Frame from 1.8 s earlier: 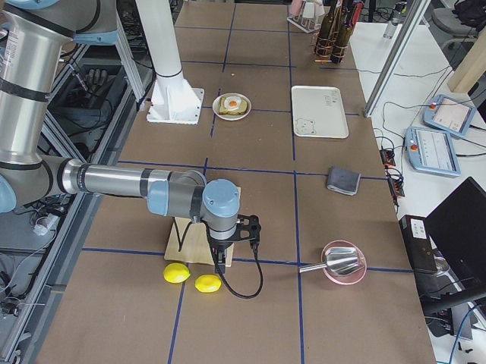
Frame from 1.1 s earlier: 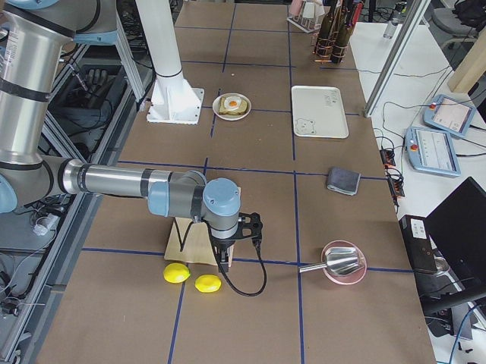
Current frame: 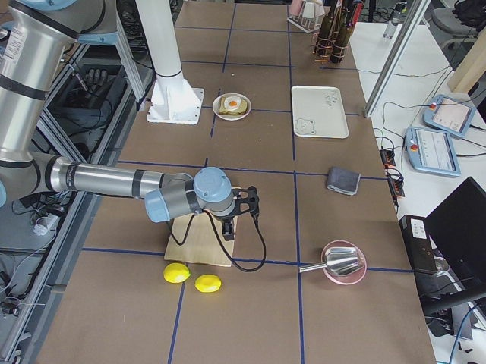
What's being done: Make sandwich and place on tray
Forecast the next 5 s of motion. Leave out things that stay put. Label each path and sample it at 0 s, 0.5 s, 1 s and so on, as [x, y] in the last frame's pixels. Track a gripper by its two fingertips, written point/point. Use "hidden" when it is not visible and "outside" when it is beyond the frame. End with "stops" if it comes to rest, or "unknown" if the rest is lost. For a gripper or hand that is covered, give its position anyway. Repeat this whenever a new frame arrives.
robot's right gripper: [228, 207]/[229, 232] [223, 203]/[222, 224] [221, 200]/[219, 218] [219, 202]/[217, 216] [218, 203]/[217, 214] [218, 206]/[218, 208] [216, 203]/[216, 204] [217, 188]/[217, 189] [237, 160]/[237, 160] [256, 122]/[256, 123] [252, 103]/[252, 104]

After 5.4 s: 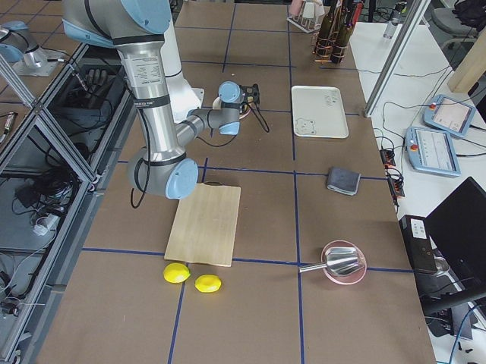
robot's right gripper: [243, 102]/[243, 102] [237, 103]/[237, 104] [235, 97]/[235, 98] [233, 92]/[233, 93] [234, 97]/[234, 98] [236, 100]/[236, 100] [236, 102]/[236, 103] [243, 97]/[244, 111] [263, 111]/[263, 127] [271, 140]/[274, 157] [262, 192]/[268, 213]

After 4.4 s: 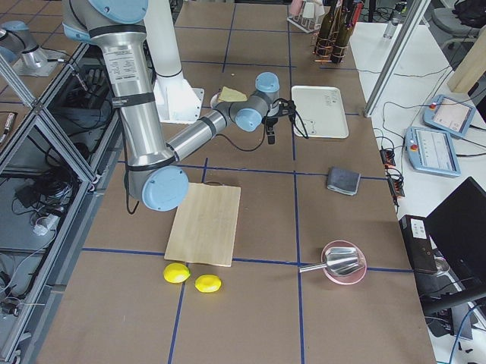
plain bread slice: [232, 97] [232, 97] [232, 97] [232, 97] [232, 97] [232, 97] [232, 97] [232, 97] [232, 96] [238, 93] [261, 88]
white round plate: [229, 104] [229, 104] [229, 104] [229, 104] [229, 104] [229, 104] [229, 104] [229, 104] [229, 103] [235, 100] [257, 96]
bread slice with fried egg: [231, 104] [231, 104] [231, 104] [231, 104] [231, 104] [231, 104] [231, 104] [231, 104] [230, 103] [236, 100] [258, 96]
robot's left gripper: outside outside [283, 0]/[273, 3] [273, 28]/[265, 29] [260, 54]/[255, 57] [242, 76]/[241, 79] [237, 88]/[237, 89] [235, 91]/[235, 92] [233, 93]/[233, 93] [238, 90]/[238, 90] [263, 81]/[263, 81]
robot's right gripper: [270, 133]/[272, 150] [266, 181]/[272, 202] [237, 229]/[240, 254] [230, 230]/[231, 256] [227, 226]/[228, 253] [226, 227]/[226, 254] [226, 229]/[226, 255] [225, 229]/[225, 256] [225, 230]/[225, 257] [224, 235]/[223, 262] [223, 235]/[222, 263]

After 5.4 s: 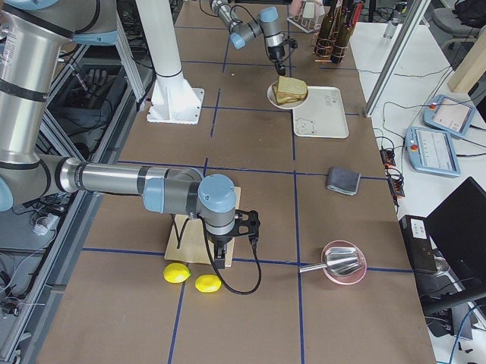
plain bread slice: [292, 86] [314, 93] [329, 98] [329, 101] stops
white round plate: [287, 95] [310, 101] [326, 106] [325, 108] stops
bread slice with fried egg: [289, 94] [311, 100] [326, 105] [325, 108] stops
robot's left gripper: [289, 82]/[289, 83] [317, 90]/[317, 90] [321, 93]/[322, 93] [321, 91]/[323, 94] [320, 75]/[323, 81] [309, 46]/[308, 54] [305, 8]/[301, 17] outside outside outside outside

